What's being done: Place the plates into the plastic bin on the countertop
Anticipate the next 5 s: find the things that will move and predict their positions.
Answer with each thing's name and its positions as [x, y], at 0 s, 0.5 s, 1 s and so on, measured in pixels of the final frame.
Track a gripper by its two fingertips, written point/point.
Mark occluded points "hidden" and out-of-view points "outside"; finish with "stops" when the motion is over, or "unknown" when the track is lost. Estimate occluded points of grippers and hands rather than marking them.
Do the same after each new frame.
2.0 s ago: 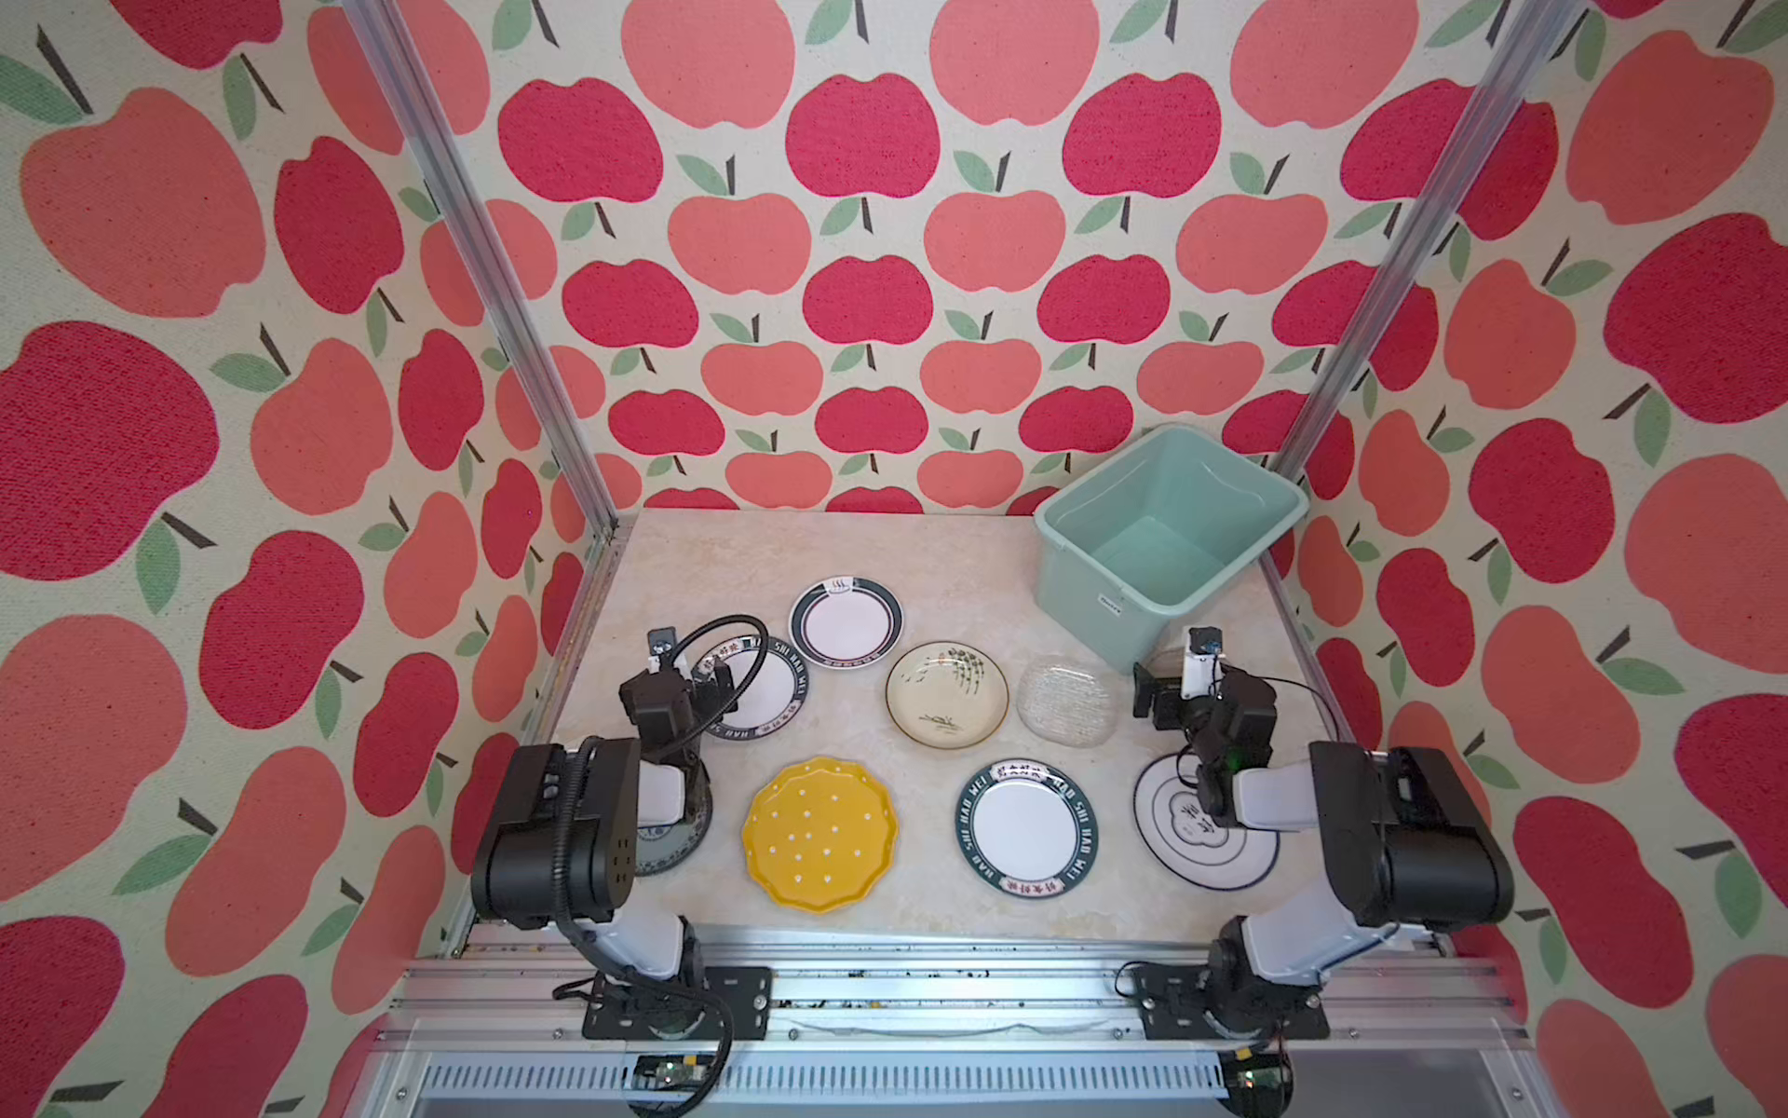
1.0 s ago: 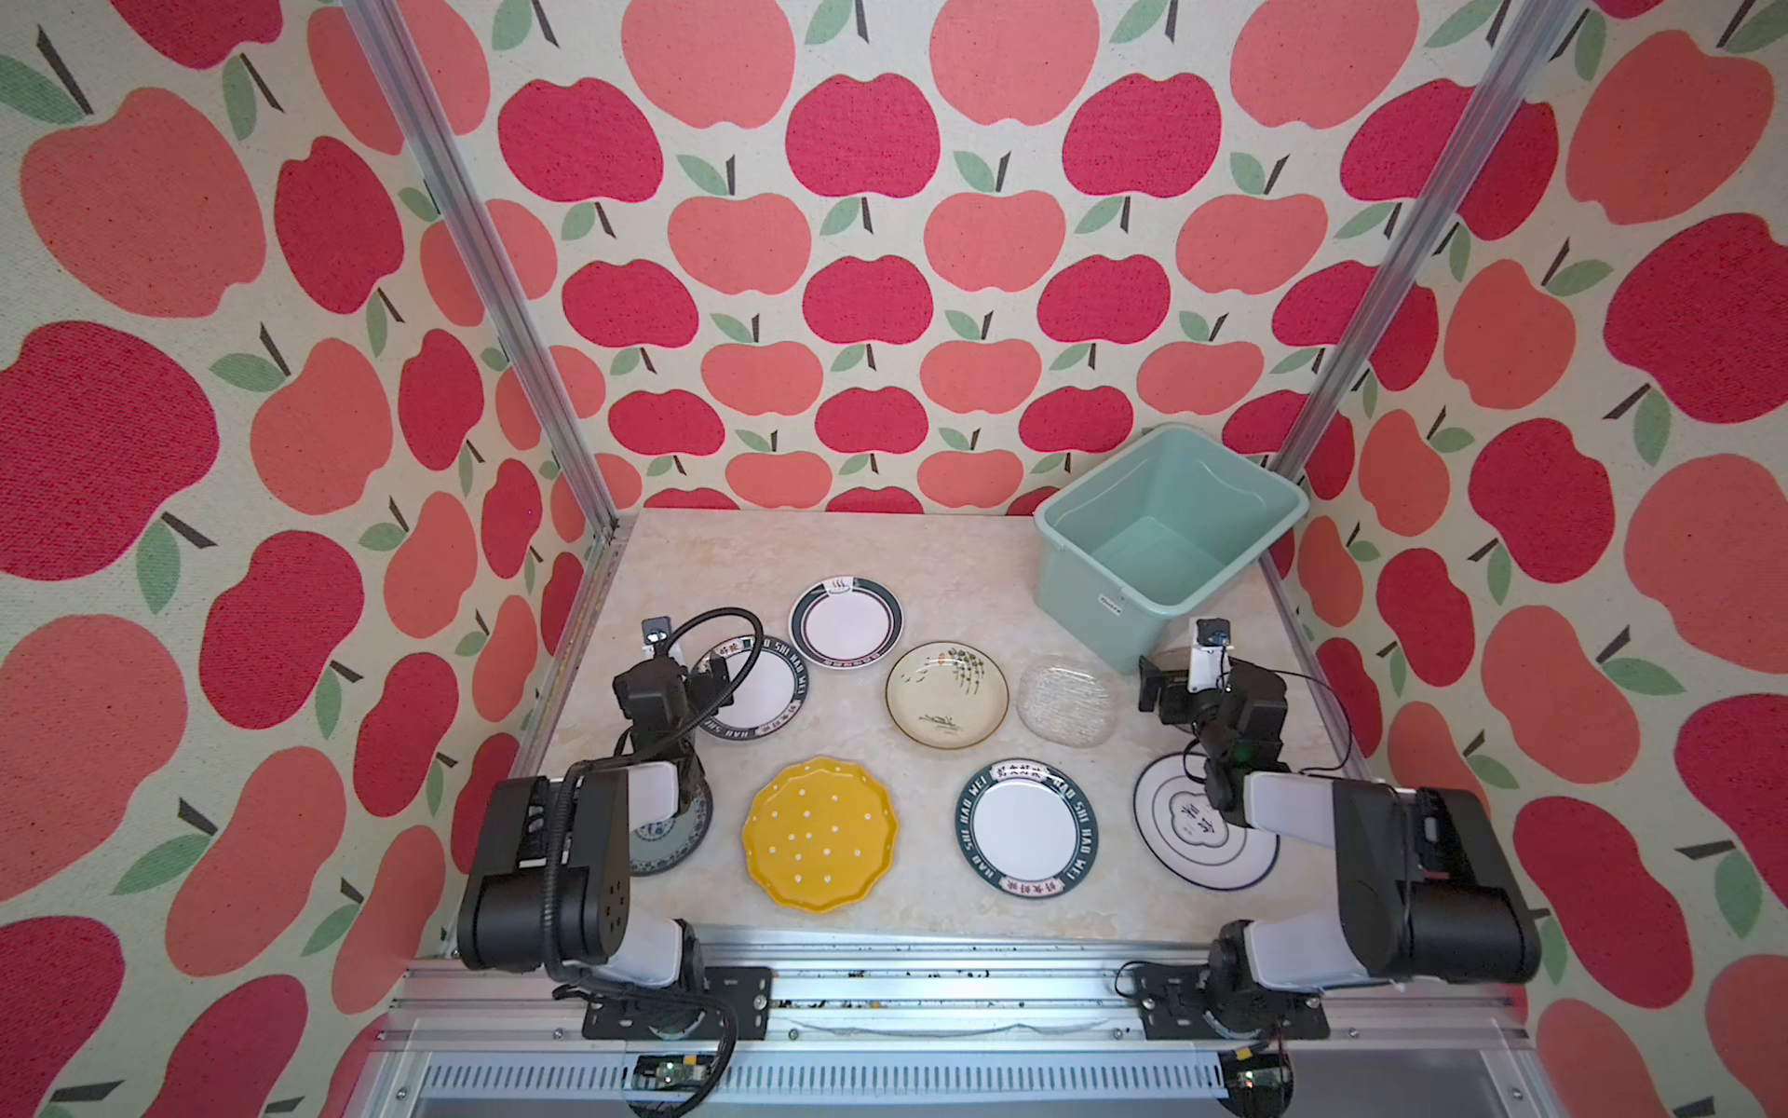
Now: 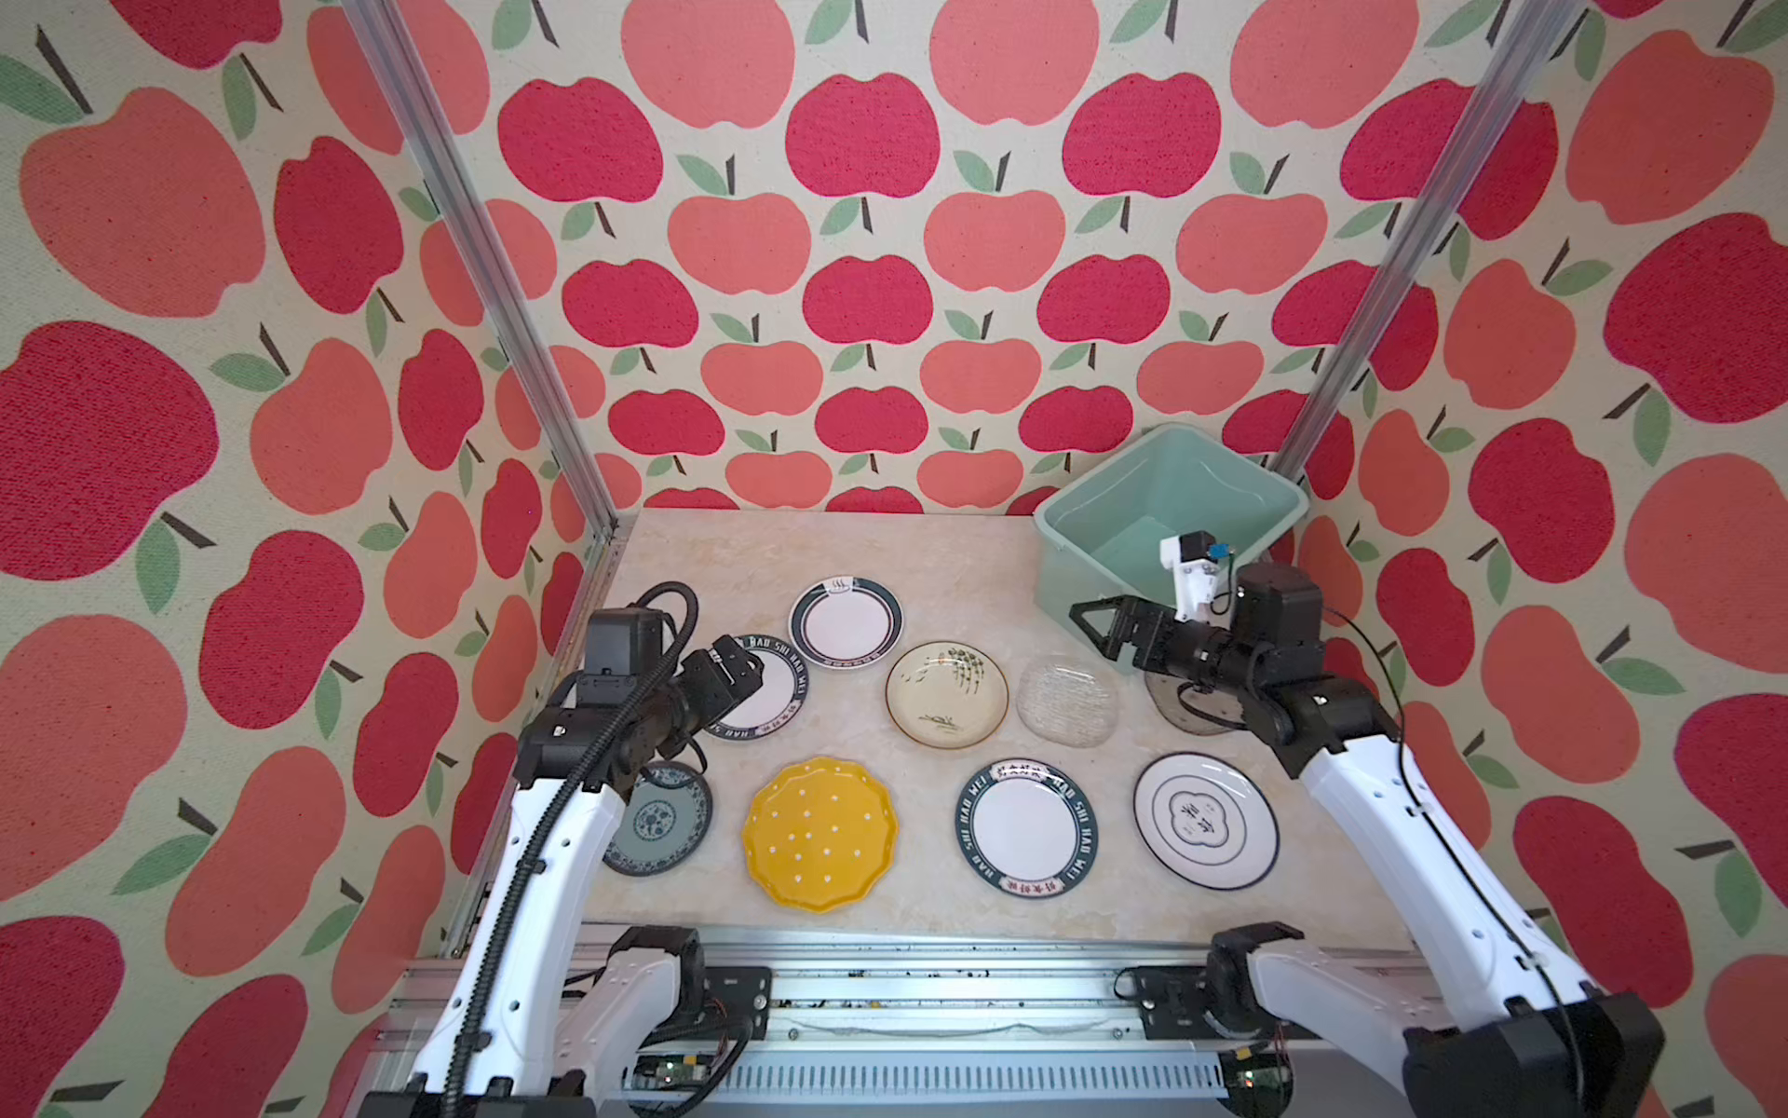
yellow polka-dot plate: [819, 833] [819, 833] [819, 833] [819, 833] [819, 833] [819, 833] [815, 830] [811, 811] [812, 798] [826, 770] [889, 669]
left gripper: [732, 637]/[763, 679] [761, 700]/[757, 763] [790, 762]/[752, 847] [808, 799]/[750, 897] [810, 800]/[752, 898] [808, 806]/[756, 901] [802, 813]/[757, 904] [805, 808]/[763, 895] [811, 801]/[767, 882] [811, 771]/[763, 849] [815, 697]/[782, 753]
right gripper: [1073, 609]/[1106, 657] [985, 652]/[1003, 701] [897, 695]/[900, 745] [841, 723]/[835, 775] [836, 727]/[829, 783] [837, 727]/[828, 783] [843, 727]/[829, 778] [849, 729]/[830, 772] [861, 739]/[845, 775] [878, 732]/[866, 757] [939, 648]/[931, 665]

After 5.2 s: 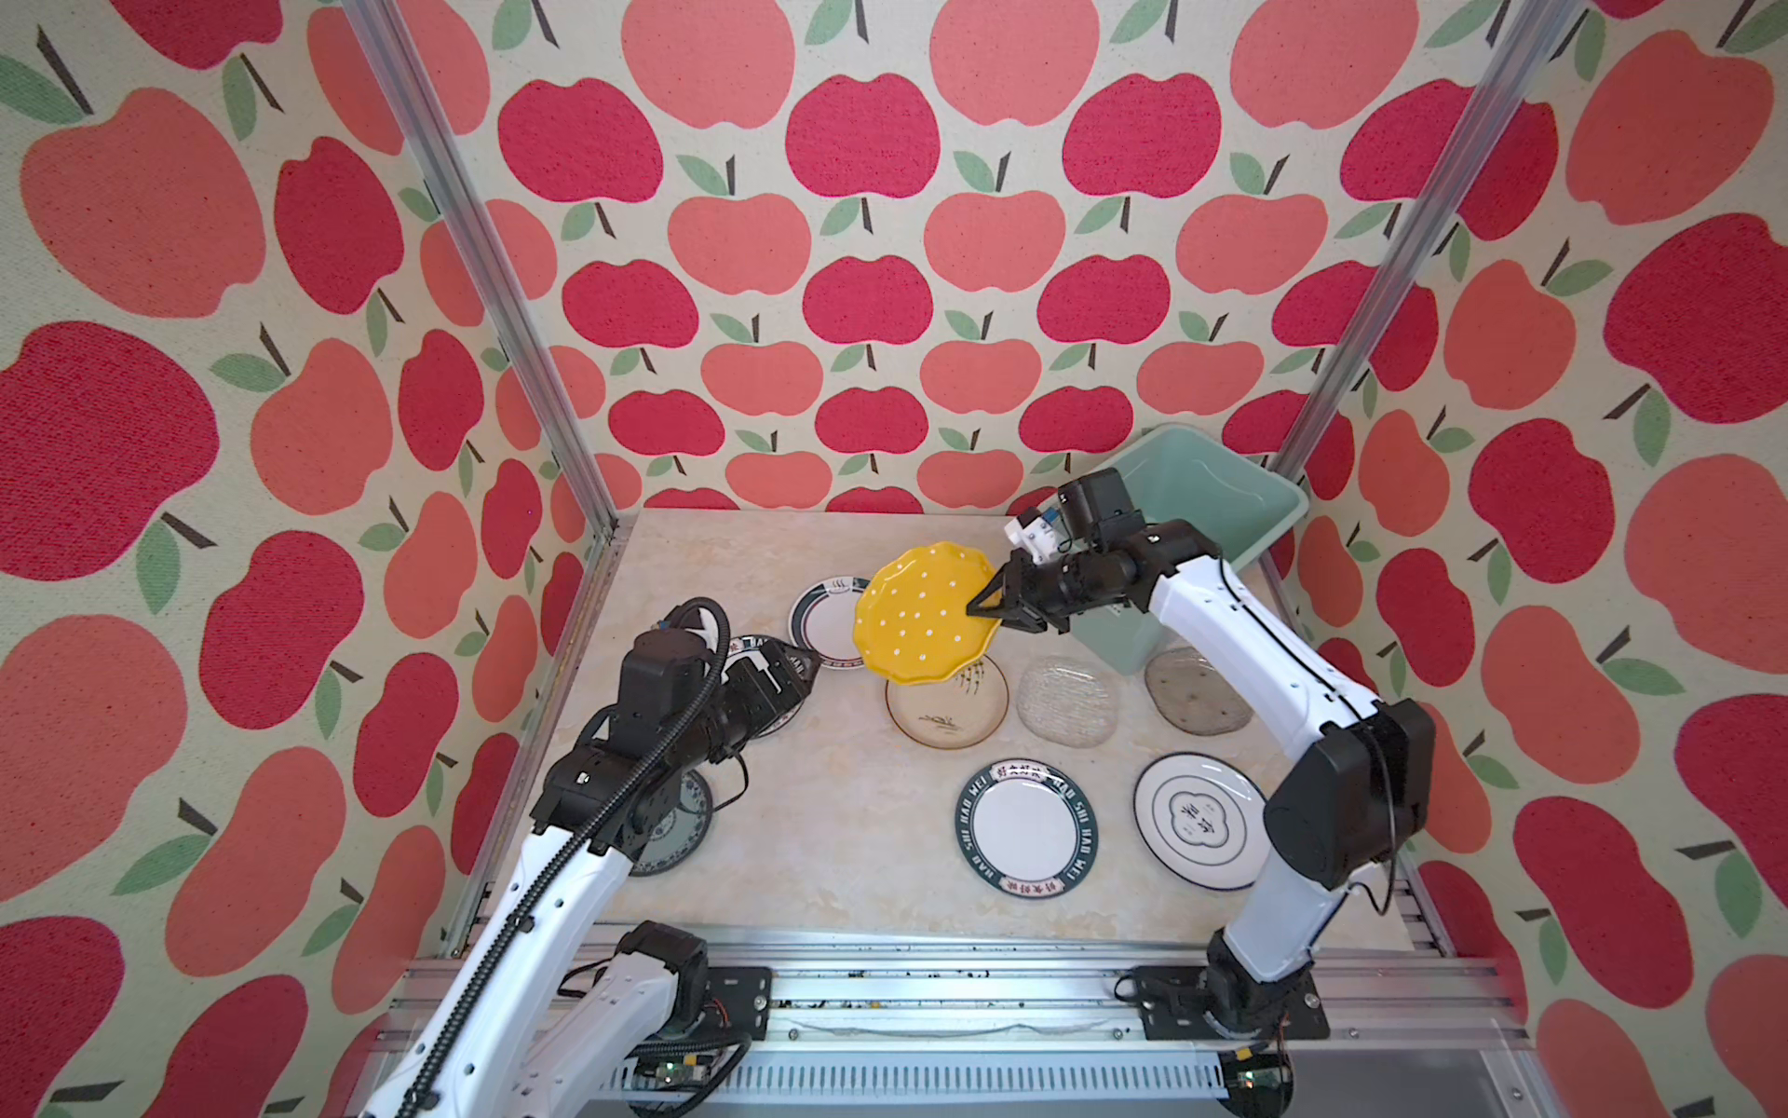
yellow polka-dot plate: [925, 612] [1042, 565] [1159, 517] [1133, 533] [1113, 544] [1101, 549] [1098, 552] [1098, 557] [1098, 562] stops
left gripper: [819, 660]/[796, 702] [893, 629]/[886, 669] [967, 598]/[975, 637] [959, 594]/[969, 634] [946, 591]/[957, 633] [943, 596]/[954, 638] [946, 600]/[957, 642] [947, 604]/[958, 645] [947, 608]/[958, 649] [934, 603]/[946, 645] [852, 572]/[865, 623]
right gripper: [975, 598]/[969, 612] [1085, 559]/[1081, 572] [1196, 520]/[1193, 531] [1159, 531]/[1157, 543] [1129, 543]/[1128, 555] [1115, 551]/[1115, 562] [1112, 553]/[1112, 565] [1114, 555]/[1112, 568] [1116, 558]/[1114, 575] [1117, 546]/[1117, 579] [1133, 504]/[1133, 545]

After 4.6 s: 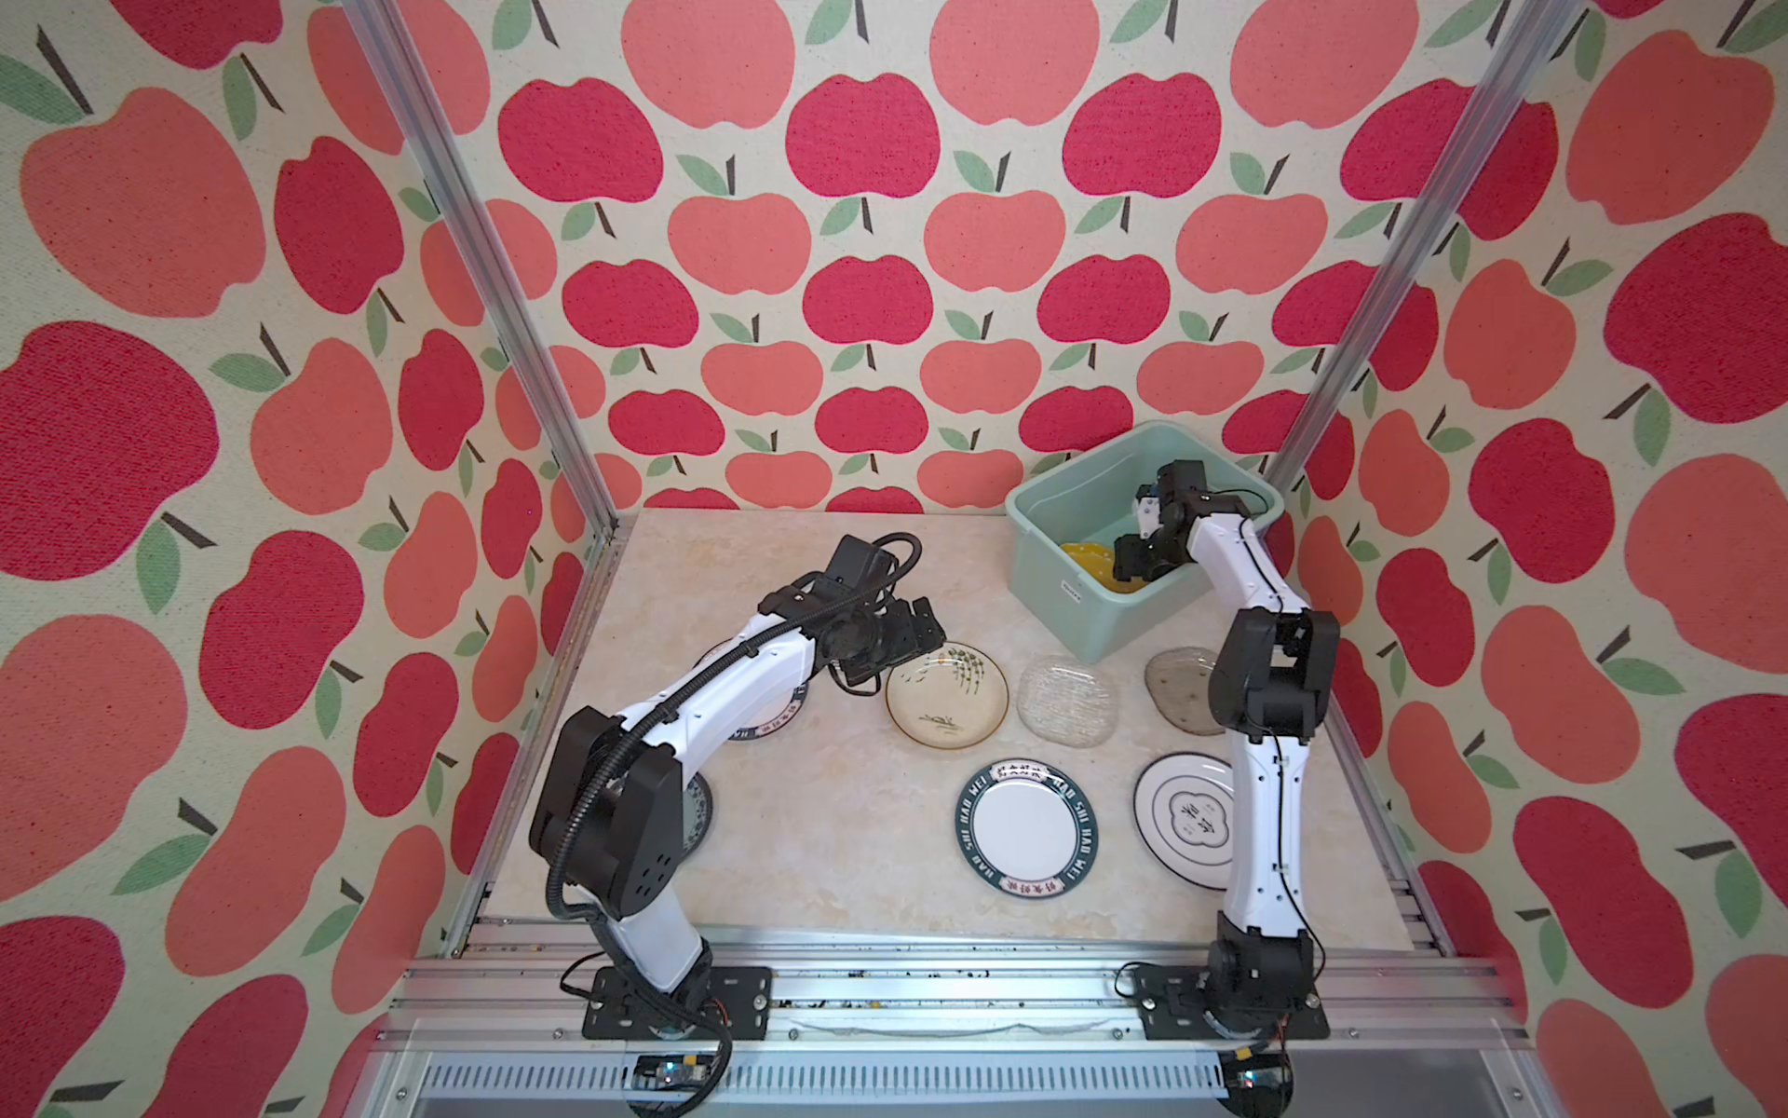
left gripper: [930, 601]/[942, 643] [832, 565]/[846, 618] [779, 615]/[793, 665] [772, 646]/[779, 695] [759, 647]/[767, 692] [744, 549]/[770, 584] [780, 553]/[799, 584] [800, 565]/[813, 594] stops
right gripper: [1117, 542]/[1117, 579] [1137, 495]/[1137, 537] [1092, 478]/[1104, 514] [991, 557]/[993, 598] [905, 613]/[899, 656] [887, 577]/[880, 616] [896, 572]/[887, 608] [891, 581]/[880, 611] [891, 585]/[880, 608] [895, 584]/[885, 599] [899, 574]/[890, 585]

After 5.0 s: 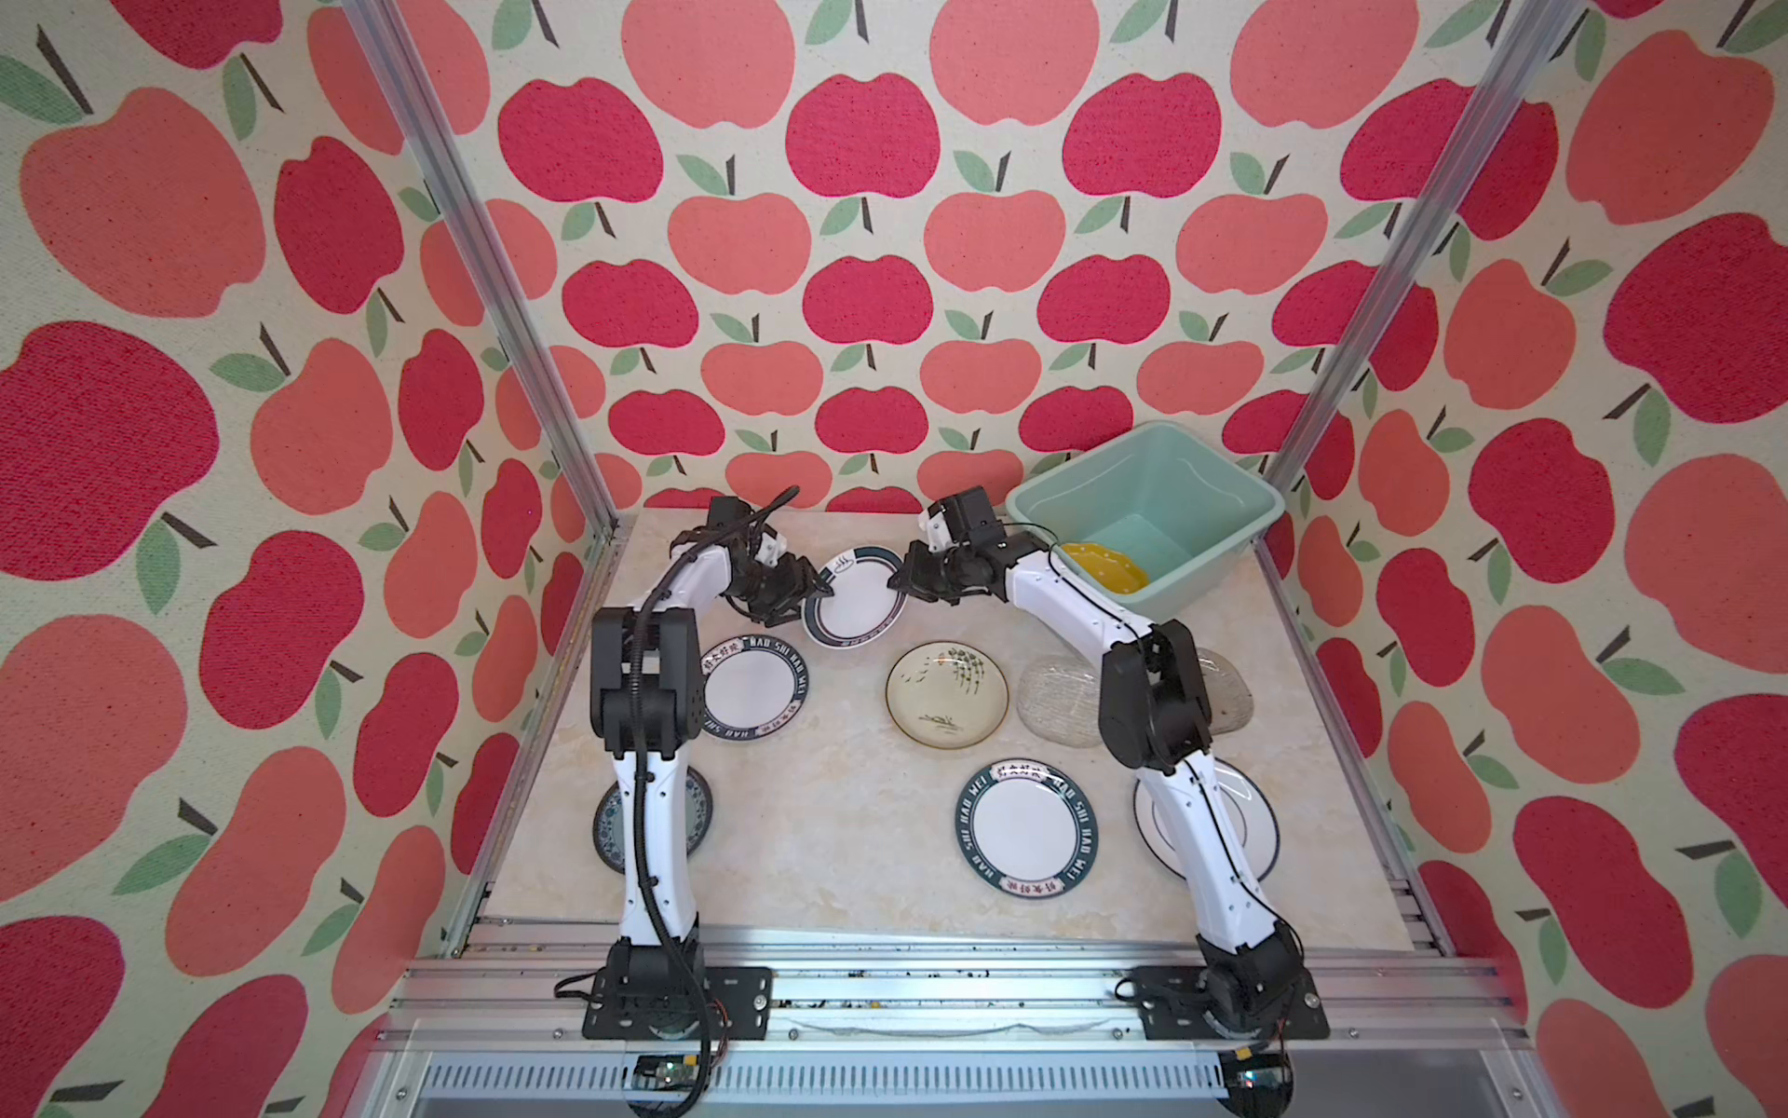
yellow polka-dot plate: [1101, 576] [1101, 576] [1101, 576] [1100, 576] [1099, 578] [1087, 581] [1045, 582] hidden hidden hidden hidden
white plate with dark striped rim: [858, 595] [967, 555] [1076, 514] [1125, 501] [1105, 520] [1077, 536] [1034, 543] [1014, 554] [1013, 565] [1014, 573] [1014, 581]
mint green plastic bin: [1140, 537] [1140, 537] [1140, 537] [1138, 537] [1134, 539] [1122, 543] [1085, 544] [1067, 542] stops
left gripper: [813, 567]/[824, 593] [855, 567]/[865, 598] [897, 567]/[906, 604] [925, 570]/[934, 609] [936, 575]/[946, 616] [943, 581]/[954, 622] [932, 588]/[941, 629] [926, 588]/[936, 632] [927, 593]/[936, 635] [917, 588]/[927, 630] [895, 577]/[906, 620]
right gripper: [900, 573]/[891, 584] [1010, 537]/[1004, 548] [1120, 500]/[1116, 511] [1168, 488]/[1166, 500] [1145, 505]/[1143, 516] [1115, 520]/[1112, 531] [1068, 526]/[1065, 538] [1046, 538]/[1043, 549] [1042, 546]/[1037, 559] stops

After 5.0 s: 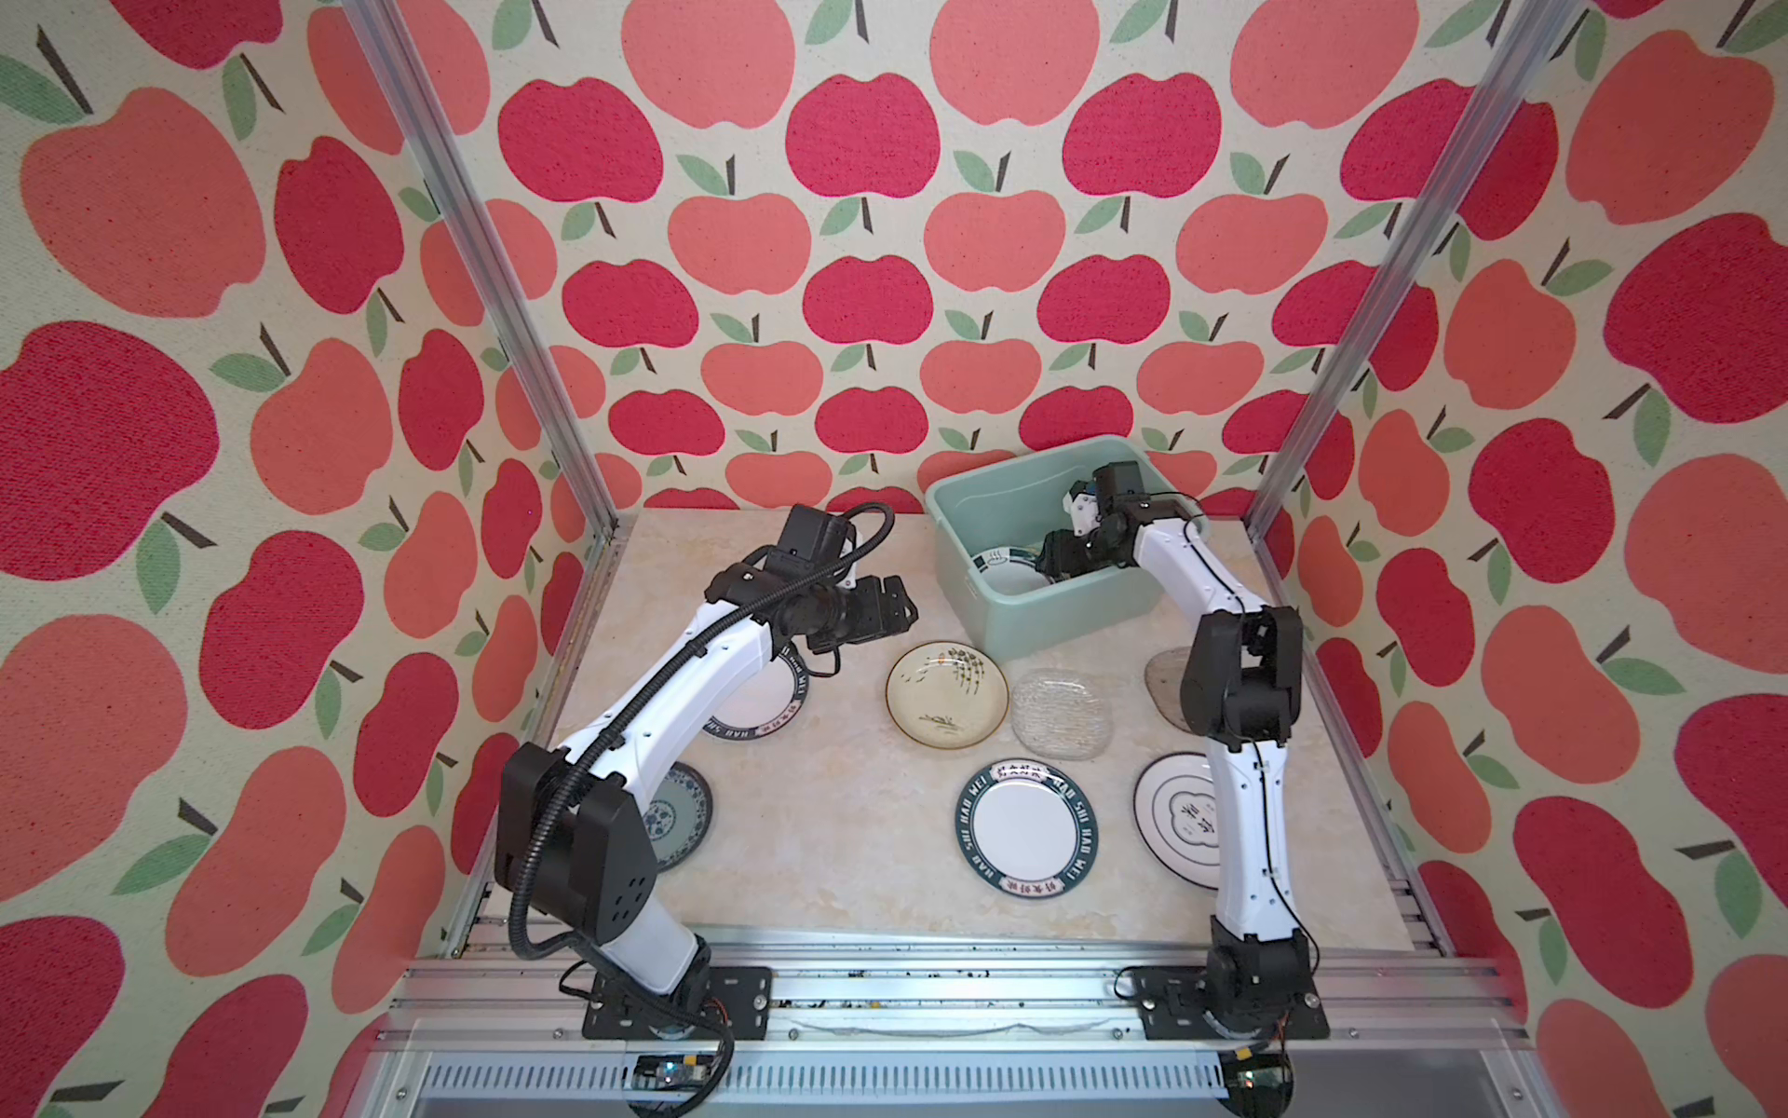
left gripper: [902, 579]/[913, 620] [790, 554]/[803, 609] [717, 576]/[736, 633] [672, 611]/[696, 665] [679, 631]/[700, 675] [691, 639]/[705, 683] [696, 647]/[707, 688] [701, 652]/[711, 686] [711, 657]/[719, 680] stops
right gripper: [1045, 539]/[1037, 570] [1060, 489]/[1056, 528] [1003, 505]/[1018, 548] [921, 549]/[948, 593] [857, 602]/[856, 641] [838, 620]/[831, 659] [820, 631]/[812, 667] [803, 639]/[794, 676] [795, 651]/[785, 674] stops

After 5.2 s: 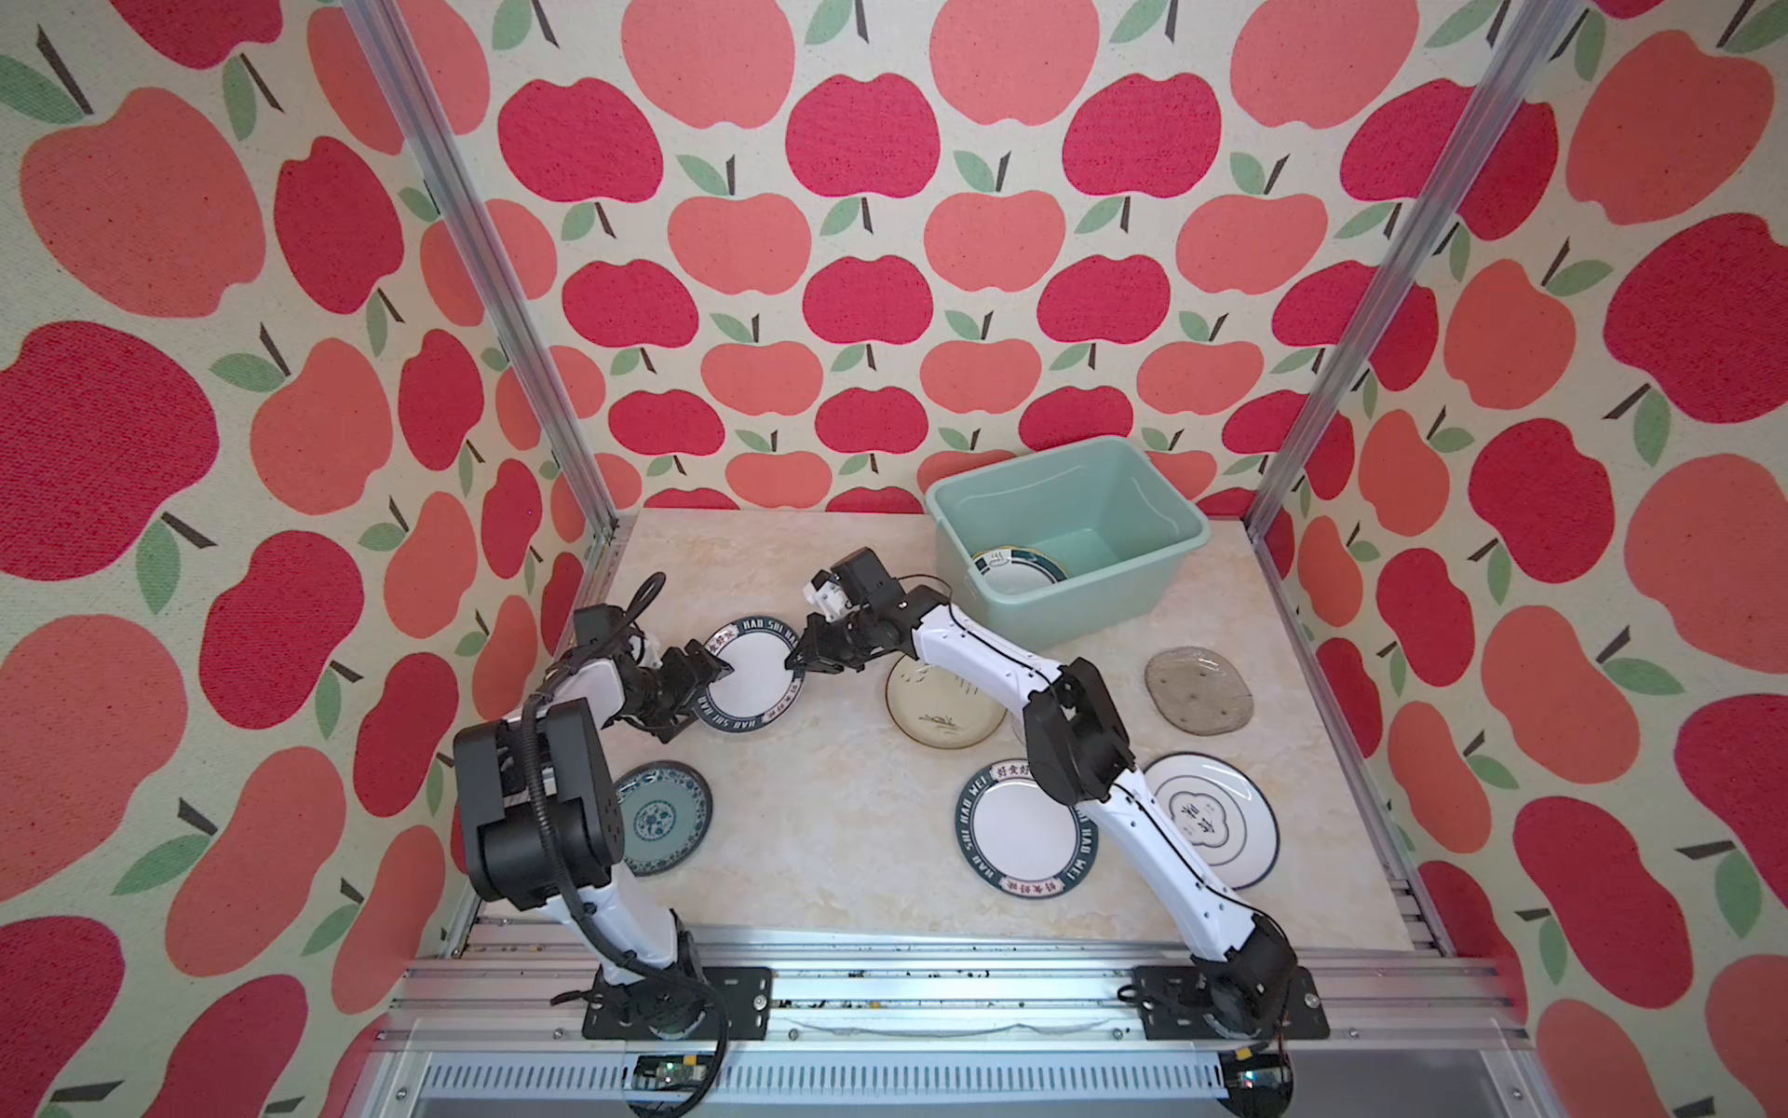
white plate with green lettered rim: [749, 674] [808, 578] [985, 481] [1048, 505] [1026, 545] [1025, 564] [1025, 570] stops
left gripper: [724, 660]/[721, 682] [722, 589]/[732, 619] [808, 603]/[834, 634] [891, 606]/[909, 651] [913, 604]/[928, 649] [916, 606]/[930, 651] [919, 607]/[933, 654] [922, 607]/[933, 654] [925, 609]/[936, 654] [925, 609]/[936, 654] [941, 650]/[954, 697]
right gripper: [793, 654]/[785, 665] [855, 562]/[848, 573] [1031, 474]/[1025, 485] [1089, 502]/[1083, 513] [1062, 540]/[1057, 551] [1054, 555]/[1051, 567] [1048, 559]/[1045, 570] [1045, 559]/[1042, 570] [1045, 549]/[1040, 583] [1051, 514]/[1047, 554] [1070, 506]/[1073, 551]

